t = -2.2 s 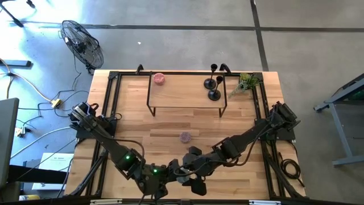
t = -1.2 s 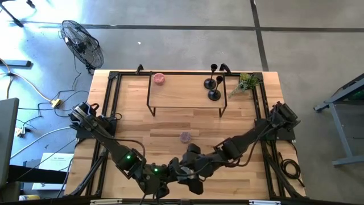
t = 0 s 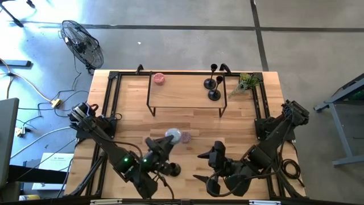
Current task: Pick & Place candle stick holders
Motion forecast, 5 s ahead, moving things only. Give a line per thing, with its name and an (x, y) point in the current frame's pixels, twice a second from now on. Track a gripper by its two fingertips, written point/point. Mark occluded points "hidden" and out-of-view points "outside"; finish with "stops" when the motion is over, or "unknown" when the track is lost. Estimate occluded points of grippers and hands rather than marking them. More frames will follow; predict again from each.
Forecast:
light blue round candle: (173, 136) (164, 120) (160, 104) (161, 88) (167, 86) (169, 89) (169, 90) (170, 92) stops
robot's left gripper: (174, 136)/(176, 141) (163, 119)/(166, 125) (159, 102)/(163, 107) (159, 85)/(165, 90) (168, 82)/(171, 88) (170, 87)/(172, 93) (171, 88)/(172, 94) (171, 89)/(172, 95) (171, 91)/(172, 97) (171, 91)/(172, 98) (171, 94)/(172, 101)
robot's right gripper: (193, 175)/(198, 157) (193, 175)/(197, 157) (193, 173)/(197, 155) (191, 166)/(197, 150) (187, 162)/(194, 147) stops

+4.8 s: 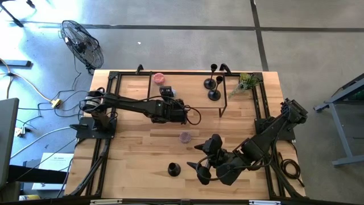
robot's left gripper: (171, 94)/(172, 100) (171, 93)/(172, 103) (172, 93)/(173, 103) (176, 99)/(178, 110) (177, 119)/(176, 132) (160, 148)/(153, 162) (157, 176)/(150, 192) (150, 186)/(150, 203) (150, 174)/(154, 189) (157, 166)/(161, 178) (164, 159)/(168, 170)
robot's right gripper: (187, 163)/(194, 148) (188, 163)/(194, 148) (188, 162)/(195, 148) (188, 163)/(195, 149) (189, 166)/(195, 150) (192, 175)/(196, 159) (193, 175)/(197, 159) (193, 175)/(196, 158) (196, 172)/(199, 153) (204, 176)/(208, 157) (204, 175)/(208, 156)

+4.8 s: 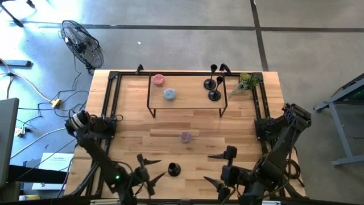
black candlestick holder: (174, 169) (174, 169) (174, 169) (174, 170) (173, 170) (173, 171) (172, 174) stops
robot's left gripper: (161, 161)/(166, 173) (172, 165)/(174, 177) (177, 164)/(178, 176) (177, 164)/(178, 176) (178, 169)/(178, 172) (176, 171)/(176, 171) (173, 173)/(173, 174) (175, 178)/(175, 178) stops
robot's right gripper: (204, 176)/(208, 156) (204, 177)/(208, 158) (202, 175)/(206, 156) (202, 175)/(206, 157) (202, 175)/(206, 156) (201, 173)/(205, 155) (197, 176)/(201, 159) (181, 176)/(183, 159) (175, 179)/(176, 161) (170, 176)/(171, 159) (169, 173)/(170, 159)

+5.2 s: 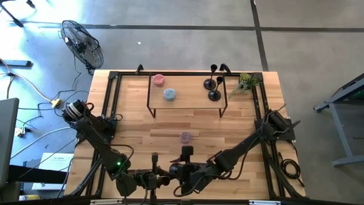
black candlestick holder: (172, 174) (172, 173) (172, 171) (171, 169) (179, 160) (187, 151) (190, 137) (189, 120) (188, 103) (191, 93) (194, 93)
robot's left gripper: (176, 177)/(176, 178) (176, 177)/(176, 177) (176, 175)/(176, 179) (175, 169)/(175, 178) (159, 165)/(161, 174) (139, 172)/(141, 181) (138, 173)/(140, 182) (139, 175)/(140, 184) (139, 177)/(141, 186) stops
robot's right gripper: (169, 173)/(170, 161) (170, 171)/(170, 170) (169, 171)/(169, 171) (169, 169)/(169, 168) (170, 166)/(170, 166) (179, 154)/(179, 154) (190, 132)/(190, 131) (192, 104)/(192, 104) (187, 97)/(187, 96) (189, 90)/(189, 90) (192, 91)/(192, 91)

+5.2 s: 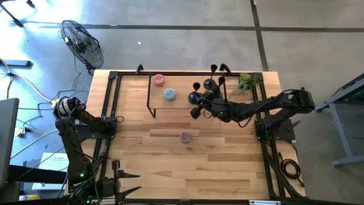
robot's right gripper: (192, 92)/(192, 92) (193, 92)/(193, 92) (194, 93)/(195, 93) (192, 95)/(193, 94) (191, 97)/(193, 94) (190, 97)/(192, 94) (191, 97)/(193, 95) (194, 99)/(197, 96) (195, 101)/(197, 99) (193, 116)/(195, 113) (190, 127)/(191, 124)

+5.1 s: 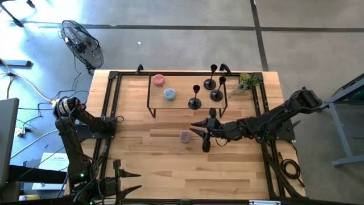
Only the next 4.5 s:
robot's right gripper: (189, 129)/(190, 125) (189, 142)/(188, 134) (188, 138)/(189, 129) (187, 137)/(188, 128) (187, 136)/(188, 127) (187, 135)/(188, 126) (187, 131)/(189, 123) (187, 133)/(189, 124) (188, 133)/(190, 123) (188, 136)/(189, 125)

